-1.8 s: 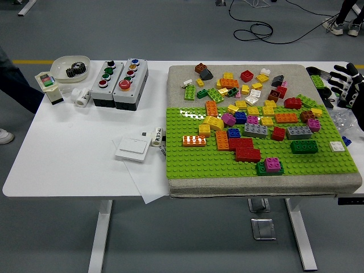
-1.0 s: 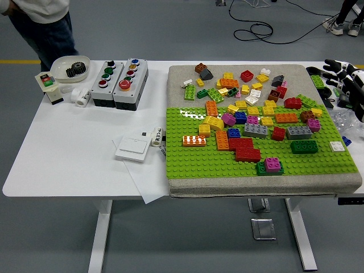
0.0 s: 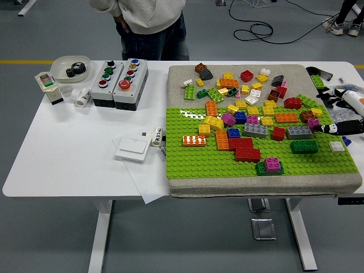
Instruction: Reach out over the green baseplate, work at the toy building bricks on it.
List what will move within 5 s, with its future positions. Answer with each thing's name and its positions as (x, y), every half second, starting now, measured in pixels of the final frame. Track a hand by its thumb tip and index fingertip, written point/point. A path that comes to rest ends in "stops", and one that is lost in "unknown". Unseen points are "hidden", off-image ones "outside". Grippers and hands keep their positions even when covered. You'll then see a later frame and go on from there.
dark green 2x4 brick: (304, 147) (304, 147) (304, 147) (304, 147) (304, 147) (304, 147) (305, 147) (305, 147) (304, 144) (296, 140) (276, 152)
white robot hand: (313, 128)/(316, 96) (311, 144)/(311, 118) (308, 147)/(309, 127) (305, 151)/(307, 135) (302, 155)/(306, 137) (301, 154)/(305, 138) (300, 154)/(306, 140) (300, 153)/(308, 140) (300, 149)/(308, 138) (293, 147)/(298, 135) (276, 159)/(278, 144)
human hand on the left: (129, 32)/(124, 31) (152, 20)/(150, 22) outside outside outside outside outside outside (153, 23)/(159, 22) (142, 47)/(146, 52) (164, 64)/(142, 66)
human hand on the right: outside outside outside outside outside (246, 27)/(246, 31) (231, 24)/(230, 27) outside (252, 25)/(253, 30) (286, 59)/(293, 64) (276, 78)/(295, 96)

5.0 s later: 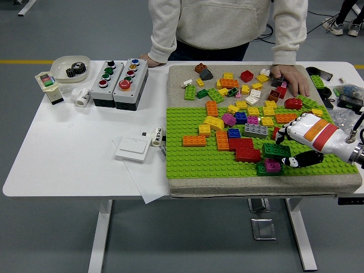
dark green 2x4 brick: (276, 152) (277, 154) (277, 157) (276, 159) stops
white robot hand: (276, 159)/(278, 144) (277, 162)/(278, 147) (277, 164)/(278, 150) (275, 167)/(276, 152) (276, 168)/(276, 153) (276, 168)/(276, 153) (276, 168)/(276, 153) (276, 168)/(276, 153) (276, 169)/(273, 152) (274, 171)/(267, 148) (272, 171)/(261, 135)

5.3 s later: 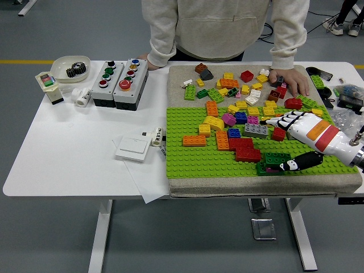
white robot hand: (272, 167)/(260, 122) (280, 166)/(274, 129) (280, 181)/(275, 151) (278, 187)/(273, 159) (277, 190)/(272, 162) (276, 192)/(271, 165) (275, 193)/(271, 167) (276, 194)/(271, 168) (275, 194)/(270, 168) (277, 193)/(273, 167) (278, 194)/(274, 168)

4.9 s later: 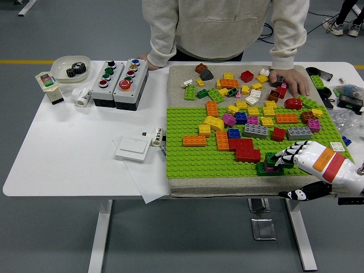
human hand on the right: (272, 82)/(295, 97) (272, 82)/(295, 97) (272, 82)/(295, 97) (272, 82)/(295, 97) (272, 82)/(295, 97) (272, 82)/(295, 97) (272, 82)/(295, 96) (272, 82)/(295, 96) (274, 79)/(296, 93) (282, 66)/(301, 82) (278, 69)/(295, 84)

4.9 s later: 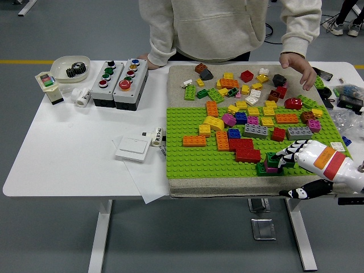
white robot hand: (279, 193)/(278, 172) (280, 194)/(280, 173) (279, 195)/(279, 174) (280, 196)/(280, 176) (280, 197)/(280, 176) (279, 197)/(278, 176) (280, 197)/(280, 176) (284, 197)/(283, 177) stops
human hand on the right: (284, 68)/(301, 84) (255, 72)/(267, 83) (243, 77)/(254, 89) stops

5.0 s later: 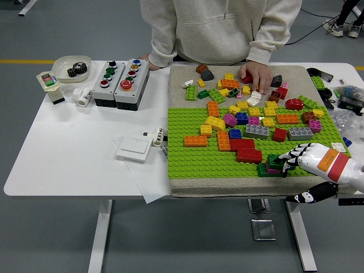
white robot hand: (286, 199)/(284, 177) (286, 198)/(284, 176) (285, 198)/(283, 175) (284, 198)/(282, 174) (283, 198)/(281, 173) (282, 198)/(280, 174) (282, 198)/(278, 174) (282, 198)/(279, 174) (282, 197)/(278, 174) (281, 197)/(278, 173) (282, 194)/(279, 169)
human hand on the right: (243, 78)/(254, 90) (242, 78)/(254, 90) (242, 77)/(254, 90) (242, 77)/(254, 90) (241, 77)/(253, 90) (241, 77)/(253, 90) (241, 77)/(253, 90) (241, 77)/(253, 90) (241, 77)/(253, 90) (248, 65)/(259, 75) (250, 26)/(245, 50)

